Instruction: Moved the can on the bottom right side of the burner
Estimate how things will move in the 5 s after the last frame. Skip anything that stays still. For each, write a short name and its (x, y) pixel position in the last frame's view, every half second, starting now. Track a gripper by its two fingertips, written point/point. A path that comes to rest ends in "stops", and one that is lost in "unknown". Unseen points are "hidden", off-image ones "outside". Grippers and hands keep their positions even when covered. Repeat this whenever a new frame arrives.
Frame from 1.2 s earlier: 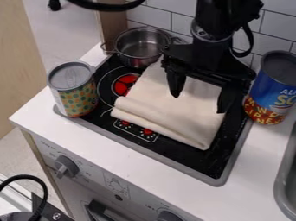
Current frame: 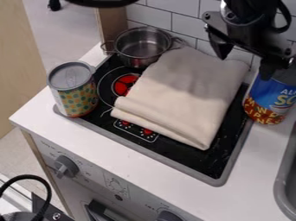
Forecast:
blue alphabet soup can: (274, 88) (274, 88) (274, 88) (274, 88) (274, 88) (274, 88) (275, 92) (276, 97) (276, 101) (276, 103) (275, 106)
black robot gripper: (222, 59)/(265, 79) (247, 38)/(285, 58) (268, 33)/(294, 52) (284, 33)/(294, 54) (285, 39)/(294, 60) (282, 45)/(294, 67) (278, 55)/(294, 77) (275, 66)/(294, 88) (271, 71)/(294, 93) (271, 70)/(294, 92) (273, 78)/(294, 100)

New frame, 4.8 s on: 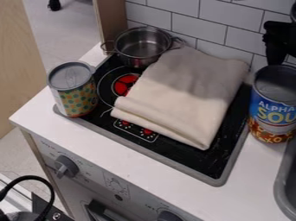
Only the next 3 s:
blue alphabet soup can: (277, 104) (273, 111) (272, 119) (270, 126) (257, 142) (242, 159) (233, 169)
black robot gripper: (274, 71)/(294, 93) (273, 86)/(294, 110) (272, 96)/(294, 122) (270, 103)/(294, 131) (257, 117)/(289, 147) (243, 133)/(280, 165) (235, 143)/(275, 176)

